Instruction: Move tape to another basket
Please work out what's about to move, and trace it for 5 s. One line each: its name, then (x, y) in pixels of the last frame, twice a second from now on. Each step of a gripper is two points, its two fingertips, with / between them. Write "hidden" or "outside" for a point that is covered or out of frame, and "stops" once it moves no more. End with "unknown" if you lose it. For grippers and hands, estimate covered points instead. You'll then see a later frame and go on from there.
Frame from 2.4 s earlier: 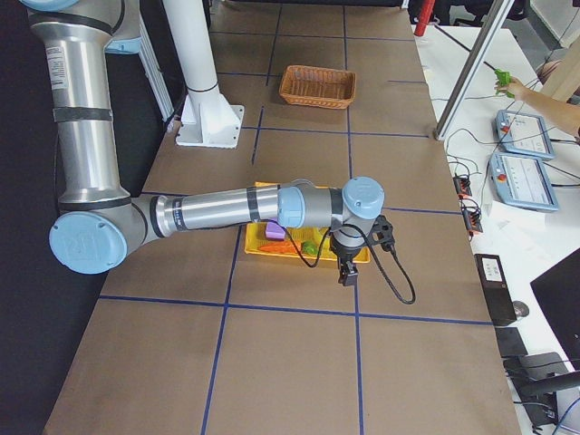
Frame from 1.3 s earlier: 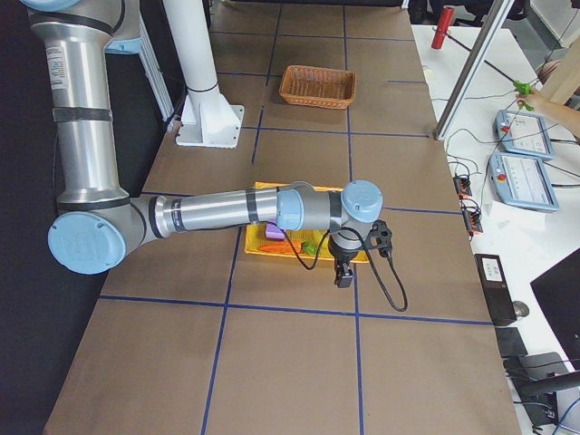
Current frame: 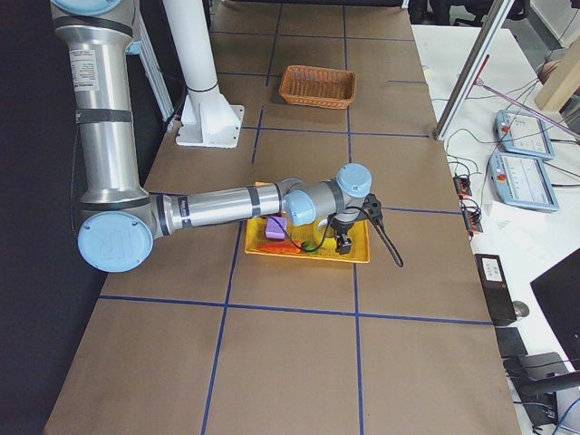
yellow tape roll: (328, 232) (328, 232) (328, 232) (331, 215) (334, 192) (332, 155) (321, 110) (308, 84) (296, 58) (289, 44) (284, 40)
red bottle: (476, 74) (512, 105) (548, 135) hidden hidden hidden hidden hidden hidden hidden hidden
reacher stick with green handle: (535, 112) hidden hidden hidden hidden (525, 152) (522, 157) stops
robot's left gripper: outside outside outside outside outside outside (342, 13)/(346, 10) (328, 30)/(334, 18) (305, 30)/(314, 8) (293, 27)/(302, 2) (288, 27)/(296, 0)
robot's right gripper: (330, 223)/(338, 247) (326, 225)/(333, 246) (326, 230)/(333, 249) (326, 238)/(330, 248) (334, 220)/(335, 224) (330, 154)/(330, 158) (313, 105)/(312, 110) (299, 79)/(298, 84) (290, 62)/(289, 67) (284, 54)/(283, 59) (277, 49)/(276, 54)

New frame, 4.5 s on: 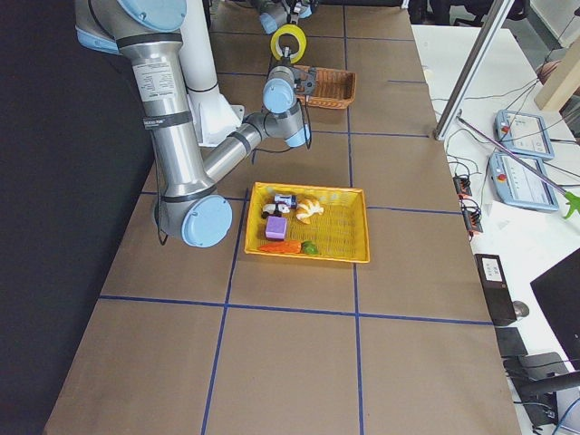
yellow tape roll: (288, 43) (284, 40) (279, 36) (276, 32) (276, 30) (276, 28) (281, 32) (296, 47) (310, 61) (314, 70) (315, 78)
robot's left gripper: (292, 27)/(301, 2) (288, 27)/(296, 1) (283, 29)/(292, 3) (280, 30)/(289, 4) (280, 27)/(287, 6) (284, 19)/(284, 18) (282, 10)/(282, 10) (289, 30)/(289, 30) (318, 61)/(319, 61) (328, 75)/(328, 75) (320, 86)/(320, 86)
robot's right gripper: (283, 54)/(282, 59) (277, 48)/(276, 54) (275, 47)/(274, 52) (274, 45)/(273, 50) (274, 44)/(273, 50) (277, 37)/(273, 59) (277, 40)/(272, 65) (289, 61)/(284, 86) (314, 105)/(308, 130) (322, 133)/(317, 158) (322, 136)/(317, 161)

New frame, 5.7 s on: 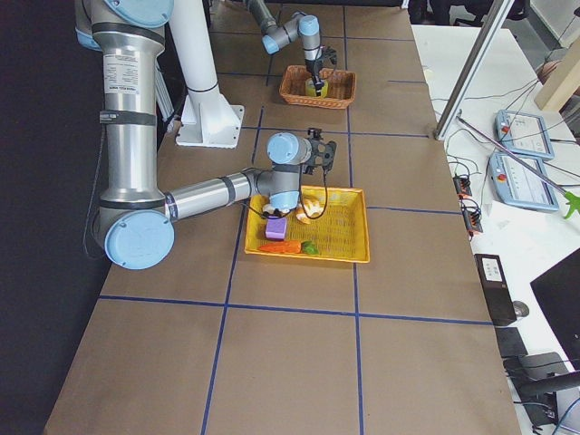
robot's left gripper: (320, 92)/(321, 94) (328, 77)/(329, 83) (345, 34)/(343, 40) outside/(343, 4) outside outside outside outside outside outside outside
robot's right gripper: (321, 141)/(316, 166) (330, 152)/(329, 178) (335, 171)/(338, 198) (305, 237)/(314, 266) (292, 263)/(302, 295) (301, 260)/(307, 292) (299, 264)/(305, 296) (300, 267)/(306, 299) (301, 269)/(307, 301) (300, 272)/(306, 304) (300, 274)/(305, 306)

